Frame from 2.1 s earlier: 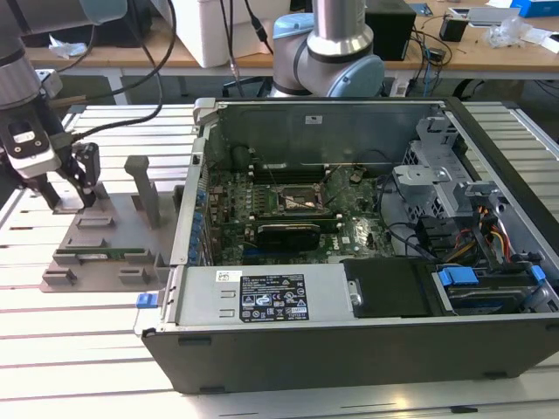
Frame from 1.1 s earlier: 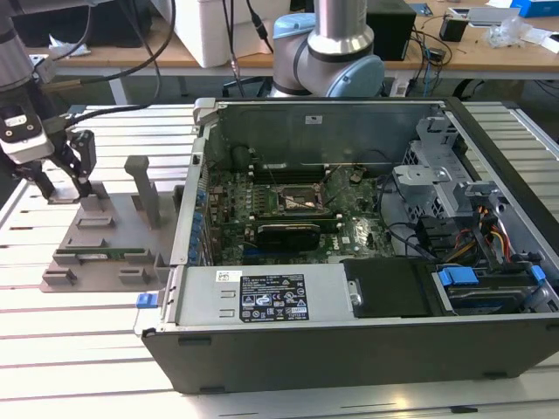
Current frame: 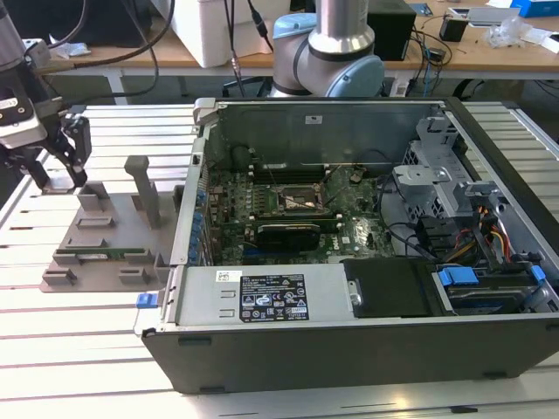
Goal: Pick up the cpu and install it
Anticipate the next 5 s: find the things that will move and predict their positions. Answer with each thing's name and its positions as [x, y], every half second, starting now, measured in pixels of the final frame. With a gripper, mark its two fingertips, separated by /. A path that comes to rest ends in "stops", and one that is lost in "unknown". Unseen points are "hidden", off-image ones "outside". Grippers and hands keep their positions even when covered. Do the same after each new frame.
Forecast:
silver square CPU chip: [59, 184] [57, 181] [53, 174] [51, 168] [46, 156] [41, 145] [39, 139] [39, 133] [38, 127] [55, 127] [71, 127]
black two-finger gripper: [43, 187]/[80, 185] [41, 183]/[79, 182] [37, 176]/[76, 174] [34, 170]/[73, 168] [28, 160]/[69, 158] [22, 150]/[65, 148] [20, 143]/[64, 141] [18, 137]/[63, 136] [17, 132]/[63, 130] [35, 132]/[79, 130] [52, 132]/[94, 130]

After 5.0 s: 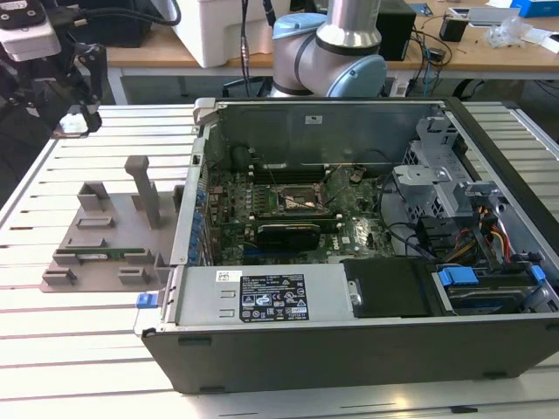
silver square CPU chip: [71, 127] [86, 126] [103, 126] [116, 126] [128, 125] [140, 125] [153, 125] [163, 125] [171, 125] [178, 125] [187, 125]
black two-finger gripper: [52, 132]/[94, 130] [68, 132]/[110, 130] [85, 132]/[126, 130] [98, 132]/[139, 130] [110, 132]/[151, 130] [122, 132]/[163, 130] [134, 132]/[175, 129] [144, 132]/[185, 129] [152, 132]/[192, 129] [160, 132]/[200, 129] [169, 132]/[209, 130]

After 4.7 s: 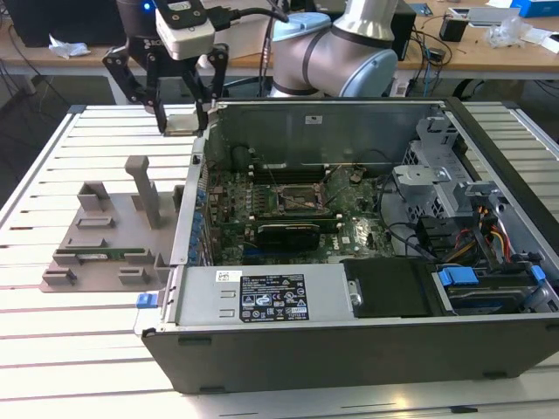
silver square CPU chip: [182, 125] [191, 125] [205, 126] [221, 127] [233, 127] [246, 127] [258, 127] [271, 127] [280, 129] [287, 132] [293, 136]
black two-finger gripper: [163, 132]/[204, 129] [172, 132]/[212, 130] [185, 133]/[225, 131] [202, 134]/[241, 132] [214, 134]/[254, 132] [227, 134]/[266, 132] [240, 134]/[279, 132] [252, 134]/[291, 132] [262, 136]/[299, 134] [270, 139]/[307, 137] [276, 143]/[312, 141]

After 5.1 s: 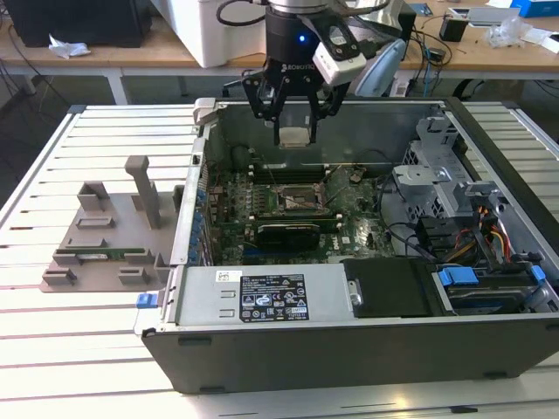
silver square CPU chip: [294, 137] [297, 145] [298, 149] [299, 153] [301, 157] [302, 162] [304, 167] [305, 169] stops
black two-finger gripper: [277, 144]/[313, 142] [279, 152]/[315, 150] [281, 156]/[316, 155] [283, 159]/[316, 158] [285, 164]/[318, 163] [287, 168]/[319, 167] [289, 173]/[321, 172] [290, 175]/[322, 174] stops

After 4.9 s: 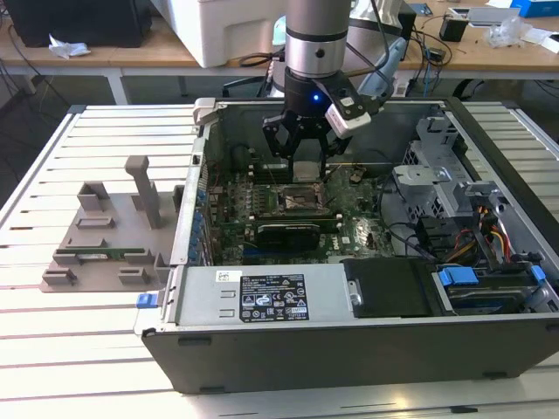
black two-finger gripper: [291, 178]/[322, 177] [290, 177]/[322, 178] [290, 176]/[321, 179] [289, 175]/[320, 180] [289, 174]/[319, 181] [288, 173]/[318, 182] [288, 172]/[317, 182] [288, 171]/[316, 182] stops

